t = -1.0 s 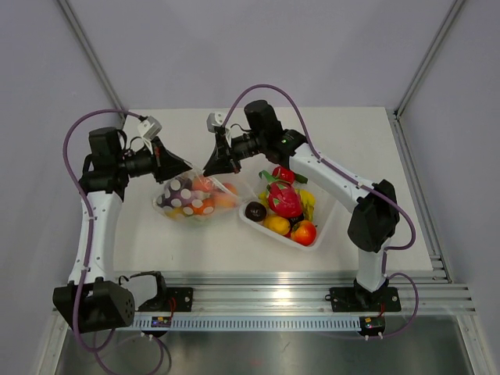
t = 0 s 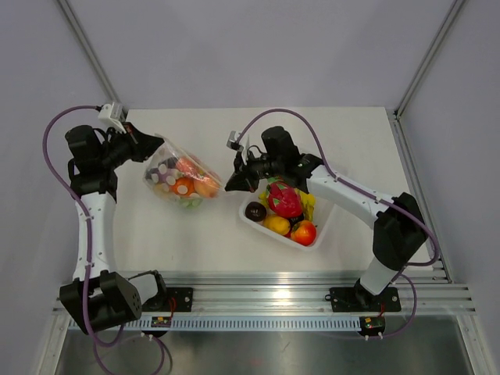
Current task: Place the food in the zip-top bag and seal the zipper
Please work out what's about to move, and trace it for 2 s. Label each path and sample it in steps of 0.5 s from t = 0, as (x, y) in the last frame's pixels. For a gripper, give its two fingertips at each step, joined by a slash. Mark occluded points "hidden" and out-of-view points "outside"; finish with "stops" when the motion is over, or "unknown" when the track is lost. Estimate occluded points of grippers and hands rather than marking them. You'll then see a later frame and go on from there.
clear polka-dot zip-top bag with fruit: (182, 177) (187, 178) (188, 162) (193, 143) (205, 147)
robot's left gripper: (161, 138)/(161, 138) (162, 140)/(162, 140) (161, 132)/(161, 132) (146, 104)/(160, 100) (143, 120)/(164, 116)
robot's right gripper: (227, 187)/(227, 187) (234, 192)/(234, 192) (236, 172)/(236, 172) (223, 148)/(229, 140) (233, 182)/(253, 164)

